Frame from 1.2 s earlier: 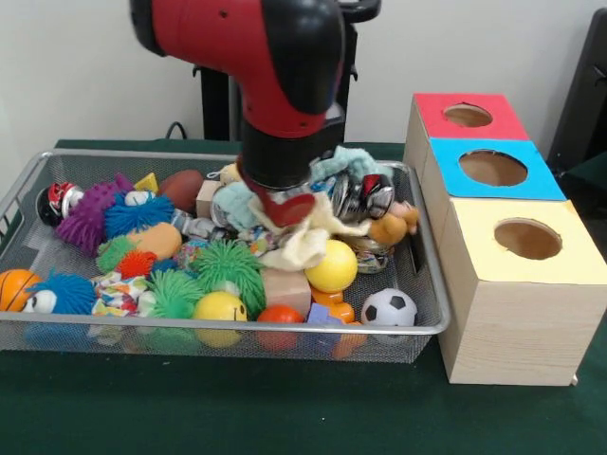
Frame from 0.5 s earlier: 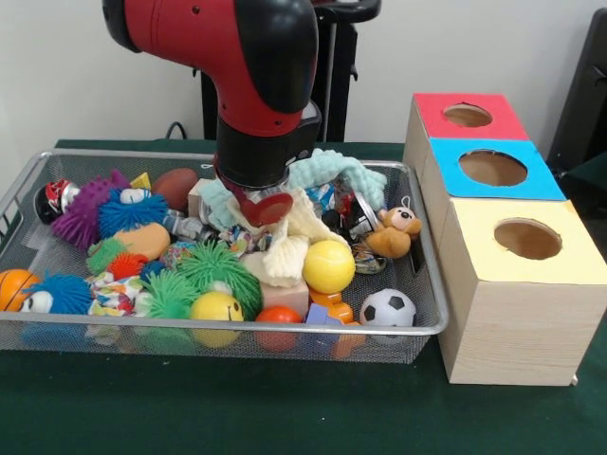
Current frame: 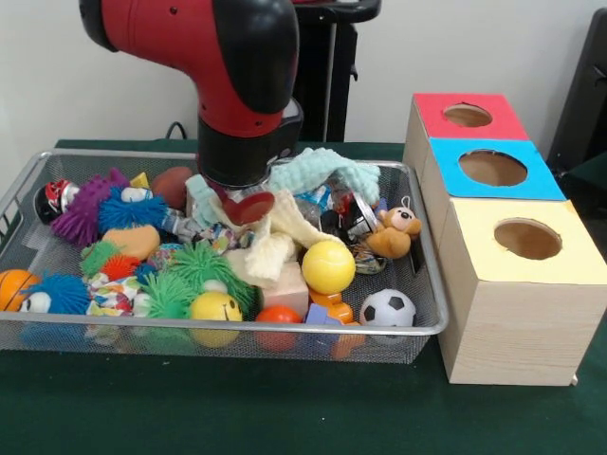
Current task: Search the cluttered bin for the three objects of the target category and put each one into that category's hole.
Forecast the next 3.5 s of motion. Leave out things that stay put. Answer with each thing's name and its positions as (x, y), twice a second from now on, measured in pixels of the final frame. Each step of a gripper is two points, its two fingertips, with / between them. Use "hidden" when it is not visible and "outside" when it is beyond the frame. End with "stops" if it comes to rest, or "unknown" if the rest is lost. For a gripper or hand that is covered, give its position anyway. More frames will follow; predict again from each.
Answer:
cream cloth: (275, 235) (237, 209) (213, 202) (208, 203) (213, 206) (199, 237) (190, 246) (190, 246)
light blue cloth: (280, 182) (247, 173) (228, 169) (224, 168) (230, 170) (236, 168) stops
yellow tennis ball: (328, 266) (356, 276) (377, 277) stops
crushed black soda can: (350, 218) (330, 243) stops
crushed clear plastic bottle: (315, 204) (303, 208) (299, 214) stops
green spiky ball with eyes: (213, 277) (204, 272) (196, 270) (196, 271) (199, 274) (206, 276) stops
tan toy bun: (131, 243) (119, 243) (110, 243) stops
multicolored patterned cloth: (204, 245) (193, 240) (190, 241) (191, 241) (193, 243) (202, 250) stops
robot gripper: (249, 256)/(247, 248) (200, 247)/(198, 239) (175, 243)/(173, 235) (169, 242)/(167, 235) (176, 241)/(175, 233) (155, 224)/(152, 217) (129, 226)/(124, 220) (137, 217)/(130, 210)

